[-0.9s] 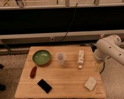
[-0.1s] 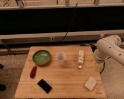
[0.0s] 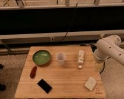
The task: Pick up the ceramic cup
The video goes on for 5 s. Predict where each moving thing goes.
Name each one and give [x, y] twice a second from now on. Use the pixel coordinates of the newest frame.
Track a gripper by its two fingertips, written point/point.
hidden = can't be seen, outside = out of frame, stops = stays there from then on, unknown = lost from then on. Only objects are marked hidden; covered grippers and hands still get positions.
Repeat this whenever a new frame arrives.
robot's right gripper: [95, 71]/[92, 57] [95, 71]/[92, 57] [92, 69]/[88, 55] [87, 65]/[82, 52] [82, 62]/[76, 50] [78, 62]/[71, 51] [75, 62]/[67, 52] [71, 63]/[63, 53] [70, 64]/[61, 54] [69, 64]/[60, 56] [68, 64]/[60, 56]

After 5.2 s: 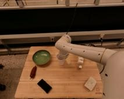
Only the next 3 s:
translucent white cup: [61, 59] [62, 59] [62, 58] [62, 58] [61, 58] [61, 57] [61, 55]
robot's right gripper: [68, 64]/[60, 56] [68, 64]/[59, 55] [67, 64]/[59, 56] [67, 64]/[59, 56] [66, 63]/[59, 57] [64, 61]/[61, 58] [63, 57]/[62, 56]

